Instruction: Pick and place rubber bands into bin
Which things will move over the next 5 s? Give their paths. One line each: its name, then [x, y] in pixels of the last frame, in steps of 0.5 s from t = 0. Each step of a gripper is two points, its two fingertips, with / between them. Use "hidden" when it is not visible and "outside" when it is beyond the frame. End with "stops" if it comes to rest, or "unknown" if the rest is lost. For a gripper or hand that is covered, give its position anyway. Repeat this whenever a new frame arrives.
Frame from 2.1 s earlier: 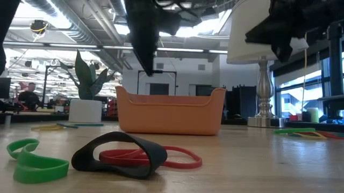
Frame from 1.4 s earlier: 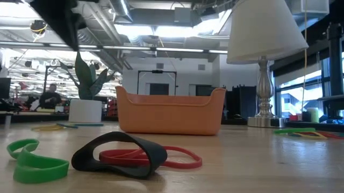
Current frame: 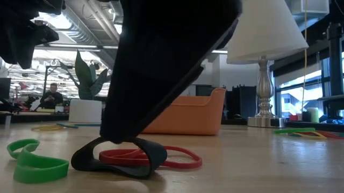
wide black rubber band: [119, 157] [118, 158] [118, 155] [119, 156] [121, 160] [136, 149] [171, 113] hidden hidden hidden hidden
long red rubber band: [150, 157] [149, 157] [149, 157] [149, 157] [149, 157] [157, 156] [168, 152] [167, 154] [167, 156] stops
robot's left gripper: [25, 70]/[13, 66] [30, 69]/[19, 67] [33, 69]/[23, 67] [33, 69]/[23, 67] [37, 69]/[27, 67] [40, 68]/[31, 66] [44, 68]/[35, 66] [44, 64]/[36, 60] [45, 63]/[36, 59] [61, 61]/[56, 58] [79, 55]/[77, 54]
robot's right gripper: [110, 142]/[124, 139] [117, 140]/[118, 140] [116, 101]/[116, 101] [103, 112]/[116, 117] [118, 148]/[126, 146] [147, 132]/[147, 132] [167, 97]/[167, 97] [140, 32]/[140, 32] [191, 44]/[191, 44] [204, 108]/[204, 108] [202, 94]/[201, 95]

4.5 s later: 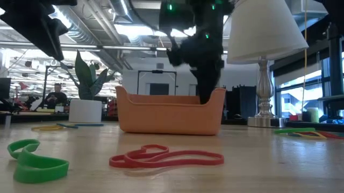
orange plastic bin: [170, 113] [174, 113] [178, 113] stops
robot's left gripper: [61, 61]/[56, 58] [79, 55]/[77, 54] [109, 53]/[111, 52] [134, 56]/[138, 55] [157, 79]/[161, 80] [162, 113]/[167, 114] [155, 123]/[159, 123] [146, 112]/[146, 112] [156, 96]/[158, 96] [146, 118]/[155, 120] [147, 125]/[153, 125]
robot's right gripper: [204, 108]/[204, 108] [202, 94]/[201, 95] [217, 45]/[216, 47] [256, 60]/[257, 61] [258, 74]/[258, 74] [256, 74]/[256, 74] [255, 74]/[255, 75] [255, 74]/[255, 75] [256, 74]/[256, 75] [254, 73]/[255, 73] [252, 70]/[252, 70]

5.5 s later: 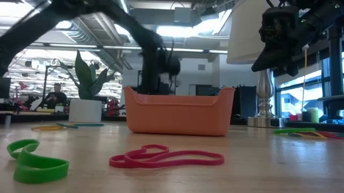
green rubber band: hidden [159, 72] [165, 64] hidden hidden hidden hidden hidden hidden hidden hidden
robot's left gripper: [147, 113]/[147, 113] [157, 70]/[157, 70] [167, 66]/[167, 66] [165, 111]/[165, 111] [165, 115]/[168, 115] [163, 114]/[171, 115] [161, 113]/[170, 114] [181, 85]/[189, 83] [151, 68]/[151, 68] [98, 60]/[98, 60] [81, 58]/[81, 58]
robot's right gripper: [251, 69]/[251, 70] [251, 69]/[251, 70] [251, 69]/[251, 70] [253, 68]/[253, 69] [255, 68]/[255, 68] [259, 72]/[259, 73] [259, 72]/[259, 73] [258, 71]/[258, 72] [251, 45]/[251, 45] [334, 43]/[334, 43] outside

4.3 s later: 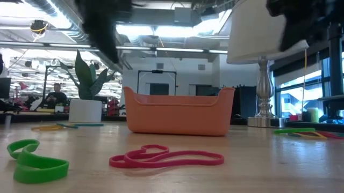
black rubber band: hidden hidden hidden hidden hidden hidden hidden hidden [154, 85] [152, 105] hidden
robot's left gripper: [116, 63]/[116, 62] [87, 57]/[87, 57] [77, 56]/[77, 56] [77, 56]/[77, 56] [77, 56]/[77, 56] [77, 56]/[77, 56] [71, 58]/[70, 58] [69, 35]/[69, 34] [66, 28]/[66, 28] stops
robot's right gripper: [285, 51]/[285, 51] outside outside outside outside outside outside [196, 33]/[196, 33] [157, 82]/[157, 82] [154, 103]/[157, 103] [151, 98]/[159, 100]

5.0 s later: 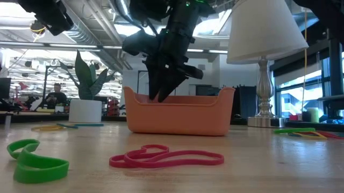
robot's left gripper: [68, 29]/[68, 29] [65, 34]/[65, 33] [89, 31]/[89, 30] [59, 39]/[59, 39] outside outside outside outside outside outside outside
robot's right gripper: [151, 98]/[159, 100] [159, 76]/[161, 77] [241, 37]/[241, 37] [306, 59]/[305, 60] [308, 71]/[308, 72] [307, 69]/[307, 70] [306, 67]/[306, 68] [305, 63]/[304, 64] [302, 58]/[302, 59] stops

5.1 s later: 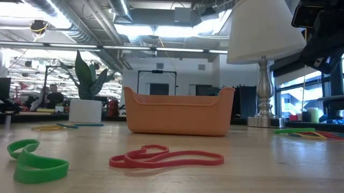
thin red rubber band: hidden [80, 23] [167, 64] [168, 99] hidden hidden hidden hidden hidden hidden hidden
robot's left gripper: outside [73, 20]/[73, 20] [162, 39]/[162, 39] [174, 89]/[174, 89] [180, 112]/[180, 112] [177, 106]/[181, 105] [178, 74]/[185, 71] [178, 66]/[185, 62] [154, 65]/[158, 64] [152, 53]/[151, 51] [111, 35]/[108, 29]
robot's right gripper: [302, 57]/[302, 58] [301, 57]/[300, 59] [292, 58]/[292, 59] [280, 58]/[280, 59] [275, 60]/[275, 61] [275, 60]/[275, 61] [276, 62]/[276, 63] [277, 65]/[277, 66] [278, 63]/[278, 64] [265, 75]/[265, 75] [279, 108]/[282, 107]

